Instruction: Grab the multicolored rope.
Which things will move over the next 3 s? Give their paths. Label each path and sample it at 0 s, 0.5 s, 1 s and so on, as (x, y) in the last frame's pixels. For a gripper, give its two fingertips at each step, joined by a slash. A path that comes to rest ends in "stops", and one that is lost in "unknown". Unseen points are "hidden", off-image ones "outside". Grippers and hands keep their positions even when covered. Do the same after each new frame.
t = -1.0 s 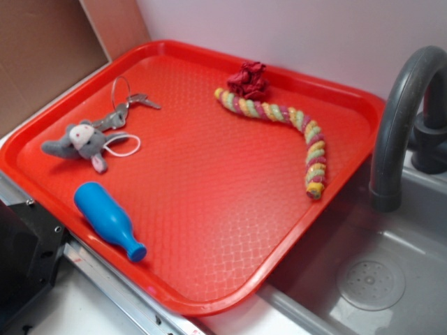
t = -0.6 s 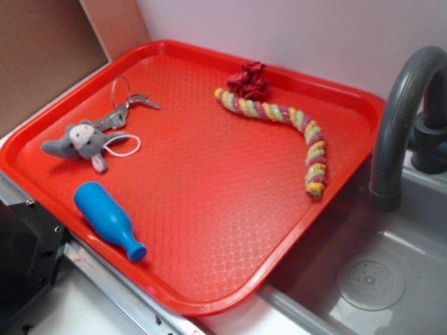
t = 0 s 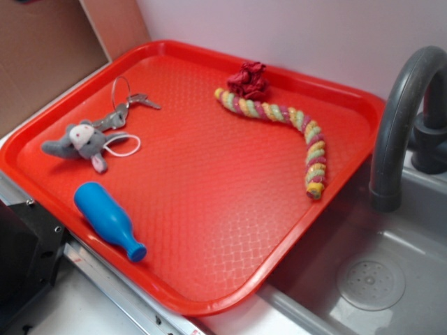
multicolored rope: (295, 119) (295, 119) (295, 119) (295, 119) (295, 119) (295, 119) (266, 108)
robot's right gripper: (10, 10)/outside (127, 28)/outside (213, 64)/(268, 34) (262, 110)/(313, 81) (279, 127)/(327, 103) (287, 118)/(315, 105) (265, 103)/(286, 94)

